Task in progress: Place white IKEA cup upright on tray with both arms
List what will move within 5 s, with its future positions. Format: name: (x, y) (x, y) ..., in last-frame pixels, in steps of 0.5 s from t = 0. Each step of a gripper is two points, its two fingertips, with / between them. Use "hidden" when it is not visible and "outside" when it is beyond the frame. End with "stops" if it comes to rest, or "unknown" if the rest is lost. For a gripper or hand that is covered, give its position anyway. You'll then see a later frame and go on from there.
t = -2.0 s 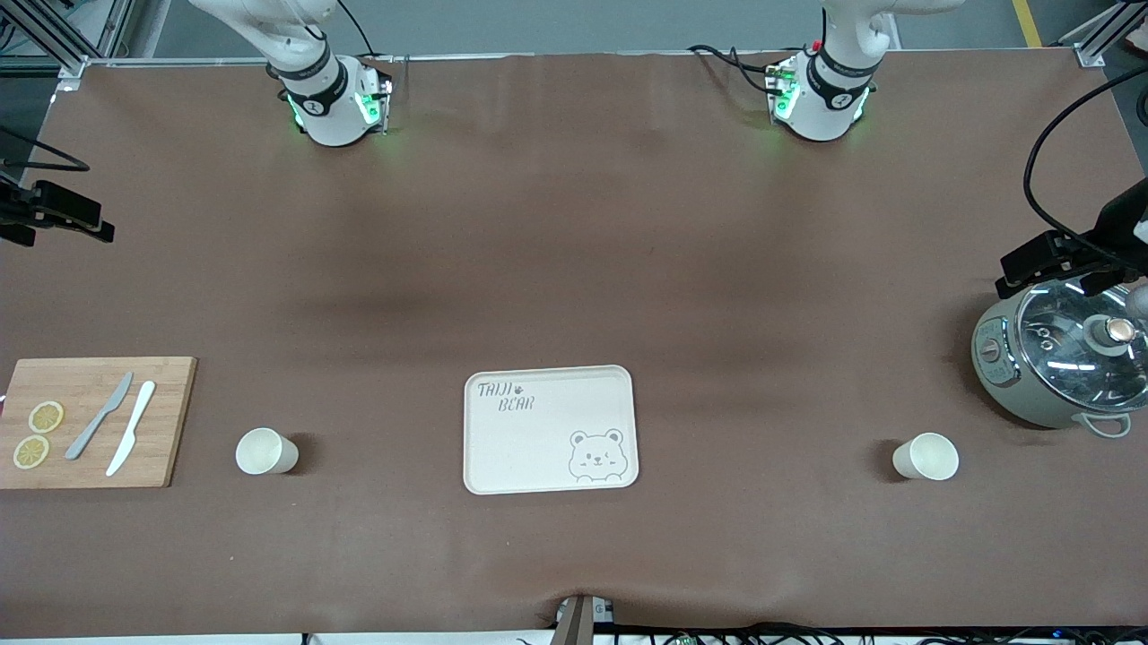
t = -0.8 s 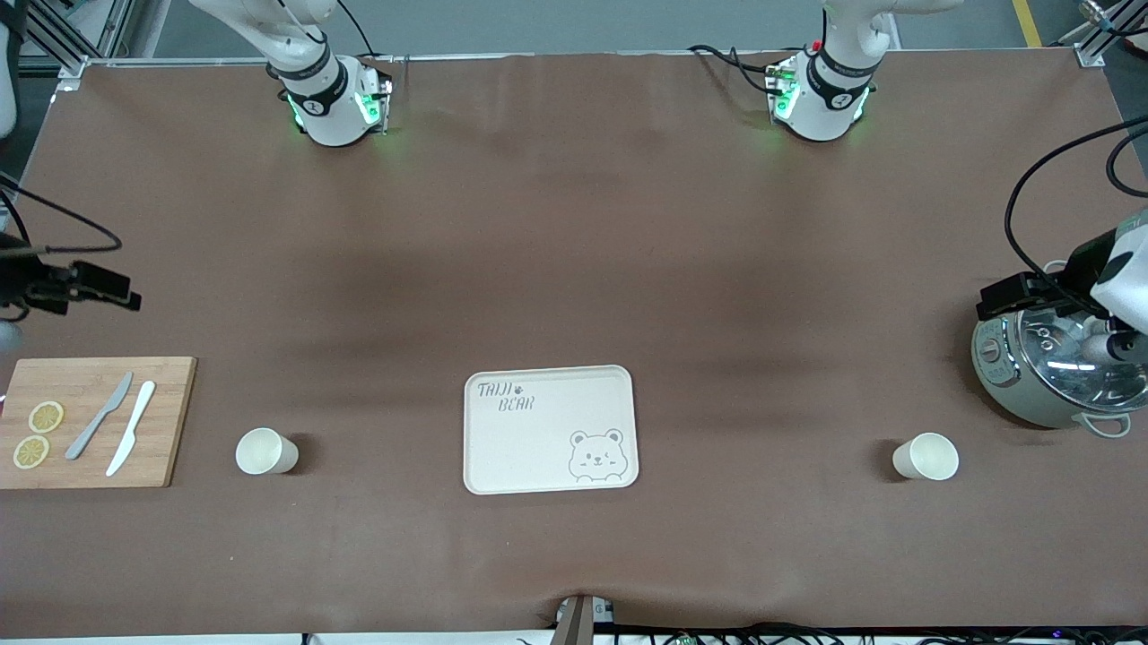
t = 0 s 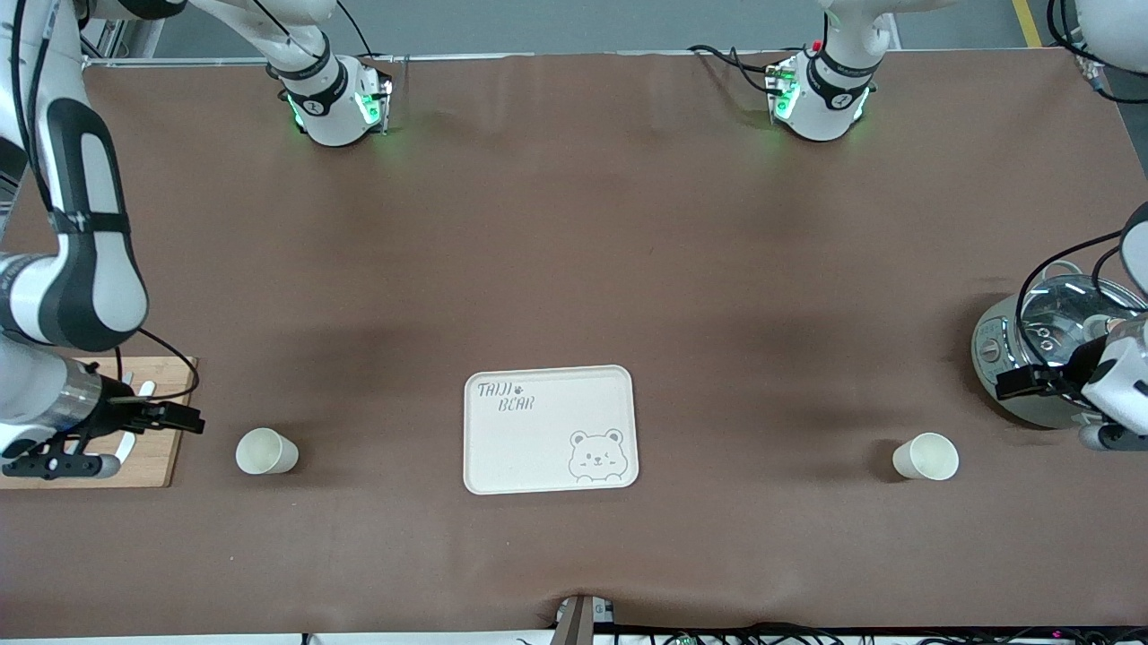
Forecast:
white cup: (267, 451) (267, 451) (267, 451) (267, 451) (267, 451) (267, 451) (266, 451) (269, 451) (310, 446) (350, 441) (413, 429)
white cup: (926, 457) (926, 457) (926, 457) (926, 457) (926, 457) (924, 462) (923, 467) (918, 471) (877, 471) (836, 471) (786, 467)
robot's left gripper: (1001, 394)/(1068, 393) (977, 436)/(1039, 436) (954, 459)/(1012, 459) (934, 464)/(989, 465) (921, 468)/(969, 468) (937, 470)/(945, 470) (941, 473)/(944, 473) (940, 475)/(942, 475) (904, 473)/(907, 472) (857, 468)/(860, 467) (797, 463)/(799, 462)
robot's right gripper: (145, 427)/(199, 427) (183, 453)/(233, 453) (193, 452)/(242, 452) (207, 453)/(254, 453) (215, 453)/(262, 452) (235, 454)/(264, 453) (251, 455)/(253, 455) (251, 455)/(253, 455) (248, 453)/(249, 453) (313, 441)/(315, 442) (402, 419)/(403, 420)

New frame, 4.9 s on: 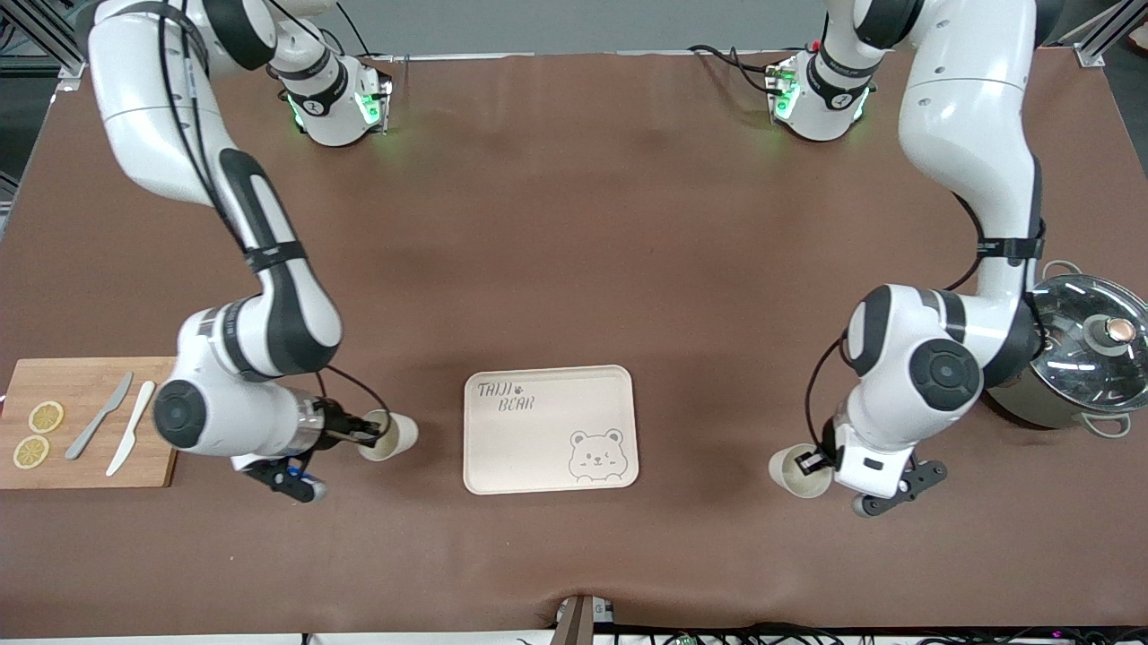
white cup: (387, 435) (479, 412) (493, 418) (491, 420) (488, 422) stops
white cup: (800, 469) (747, 462) (688, 442) (659, 427) (630, 412) (603, 398) stops
robot's left gripper: (814, 465)/(816, 464) (758, 453)/(760, 452) (698, 433)/(700, 431) (648, 415)/(650, 414) (616, 395)/(618, 394) (614, 391)/(616, 390) (605, 401)/(625, 384) (604, 417)/(643, 385) (650, 419)/(694, 385) (722, 393)/(775, 363) (795, 365)/(855, 345)
robot's right gripper: (373, 427)/(375, 428) (474, 405)/(476, 406) (480, 412)/(482, 413) (479, 417)/(480, 418) (473, 422)/(474, 422) (468, 418)/(479, 425) (439, 415)/(476, 441) (438, 404)/(479, 431) (419, 375)/(467, 402) (301, 319)/(364, 336) (103, 281)/(176, 287)

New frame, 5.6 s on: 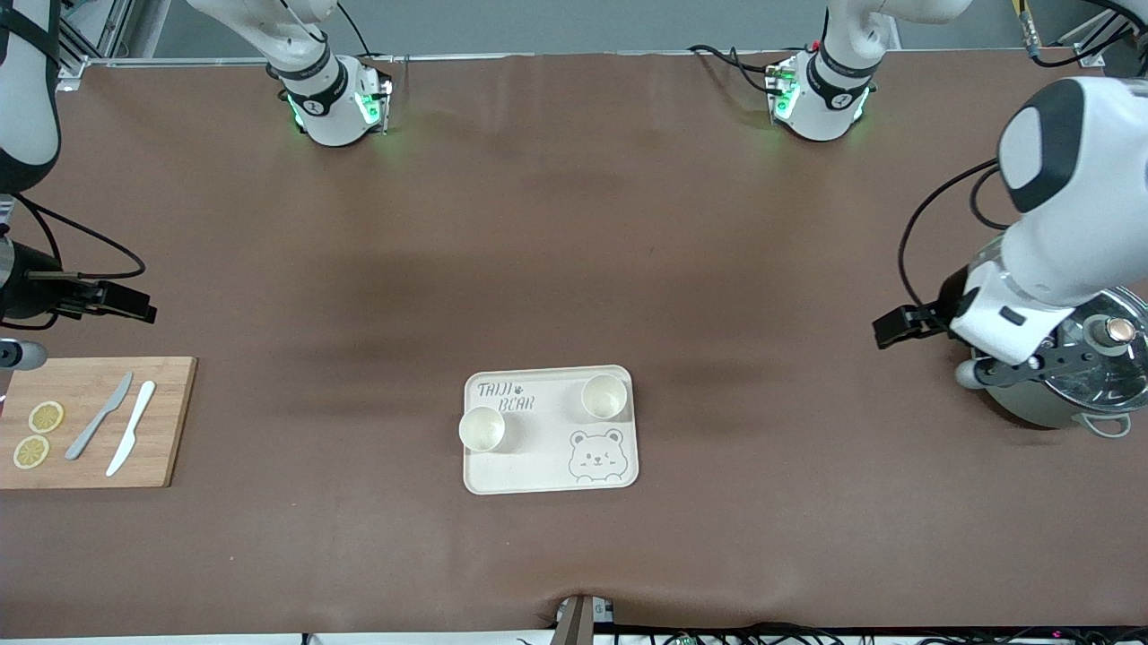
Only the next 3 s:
robot's left gripper: (880, 343)/(944, 333) (941, 333)/(1008, 329) (979, 329)/(1051, 328) (998, 313)/(1075, 313) (1018, 301)/(1098, 301) (1028, 302)/(1107, 302) (1020, 300)/(1097, 300)

